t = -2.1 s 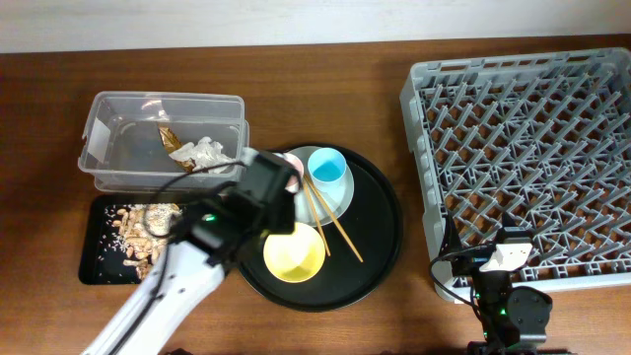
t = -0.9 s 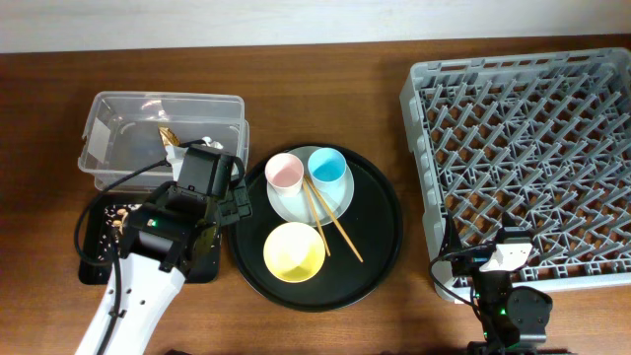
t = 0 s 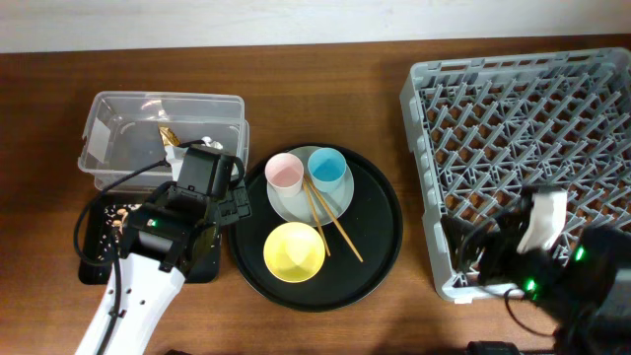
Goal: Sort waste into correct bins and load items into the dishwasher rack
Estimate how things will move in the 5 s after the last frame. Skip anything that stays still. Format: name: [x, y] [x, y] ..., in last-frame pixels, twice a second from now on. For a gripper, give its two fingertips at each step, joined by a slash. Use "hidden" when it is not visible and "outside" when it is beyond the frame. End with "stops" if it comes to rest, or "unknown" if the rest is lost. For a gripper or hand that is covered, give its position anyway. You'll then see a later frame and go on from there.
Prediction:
wooden chopstick: [333, 219] [333, 219] [333, 219] [332, 219] [331, 219] [330, 220] [325, 205] [320, 182] [340, 156] [421, 130] [457, 133]
robot's right gripper: [444, 215]/[492, 211] [395, 221]/[410, 219] [340, 231]/[353, 226] [341, 245]/[354, 238] [345, 251]/[354, 246] [349, 250]/[352, 248] [349, 248]/[349, 248] [350, 233]/[350, 233] [342, 192]/[342, 192] [447, 166]/[447, 166] [463, 173]/[463, 173]

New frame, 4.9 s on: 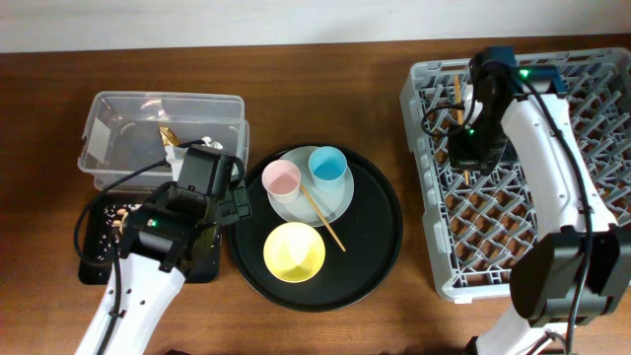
wooden chopstick: [461, 129] [446, 145] hidden hidden hidden hidden hidden hidden hidden hidden hidden
wooden chopstick: [318, 212] [318, 212] [318, 212] [318, 212] [318, 212] [318, 212] [319, 212] [320, 214] [319, 210] [325, 190] [388, 160]
robot's right gripper: [465, 168]/[465, 168] [452, 182]/[457, 182] [423, 174]/[439, 175] [335, 223]/[354, 215] [329, 248]/[348, 236] [328, 244]/[343, 235] [329, 240]/[339, 234] [334, 243]/[340, 240] [338, 243]/[338, 243] [335, 226]/[336, 226] [377, 177]/[377, 177]

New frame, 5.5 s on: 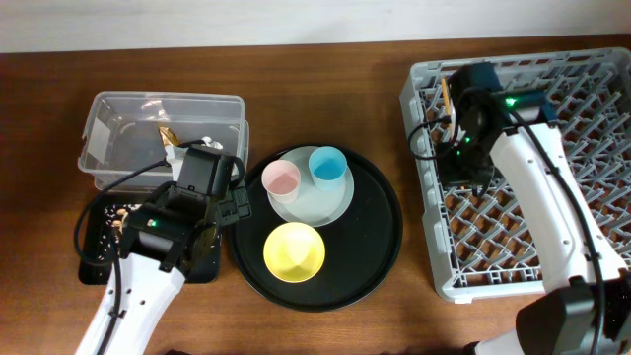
robot's right gripper: [458, 180]/[459, 180] [442, 189]/[466, 186] [412, 190]/[443, 189] [366, 201]/[395, 197] [314, 235]/[326, 228] [303, 231]/[325, 219] [304, 237]/[328, 222] [284, 271]/[304, 251] [269, 282]/[287, 258] [272, 280]/[286, 261] [276, 278]/[284, 267]

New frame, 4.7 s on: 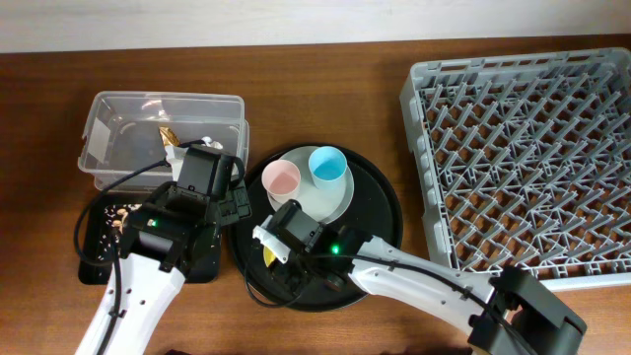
yellow bowl: [294, 251] [294, 251] [296, 251] [297, 253] [299, 255] [301, 258] [303, 260] [373, 183] [466, 80] [463, 92] [468, 108]
robot's right gripper: [271, 277]/[282, 262] [274, 277]/[282, 266] [279, 279]/[284, 273] [283, 275]/[283, 275] [284, 281]/[288, 275] [285, 278]/[286, 276] [288, 279]/[288, 279] [352, 185]/[353, 185] [482, 70]/[482, 70] [475, 88]/[475, 88] [491, 91]/[490, 92]

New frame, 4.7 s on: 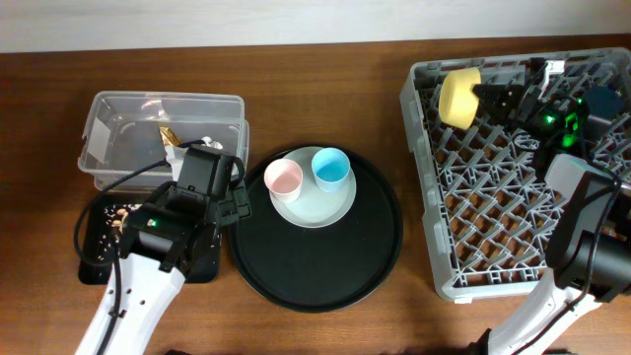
yellow bowl: [459, 98] [473, 114] stops
robot's right gripper: [474, 89]/[474, 89] [506, 93]/[503, 98] [539, 89]/[535, 91] [475, 69]/[468, 77] [362, 72]/[364, 83] [364, 132]/[381, 134] [384, 174]/[408, 169] [350, 218]/[373, 207] [342, 232]/[365, 219] [339, 233]/[368, 216] [334, 237]/[373, 214]

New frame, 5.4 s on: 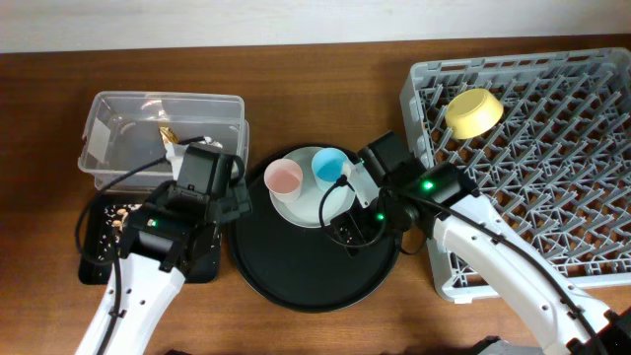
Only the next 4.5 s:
pink cup: [284, 179] [284, 179] [284, 179] [286, 181] [290, 151] [320, 141] [352, 151] [359, 153] [357, 150] [368, 149]
robot's left gripper: [179, 198]/[233, 183] [240, 185]/[256, 181] [257, 186]/[277, 180] [269, 189]/[280, 186] [272, 176]/[272, 176] [294, 136]/[294, 136] [329, 150]/[329, 150] [333, 151]/[333, 151] [332, 150]/[333, 150] [293, 126]/[316, 130]
robot's right gripper: [336, 240]/[376, 217] [360, 214]/[403, 200] [363, 213]/[407, 200] [364, 215]/[408, 202] [364, 211]/[408, 199] [377, 182]/[390, 163] [387, 188]/[377, 154] [365, 181]/[353, 145] [364, 175]/[355, 151] [356, 168]/[359, 152]

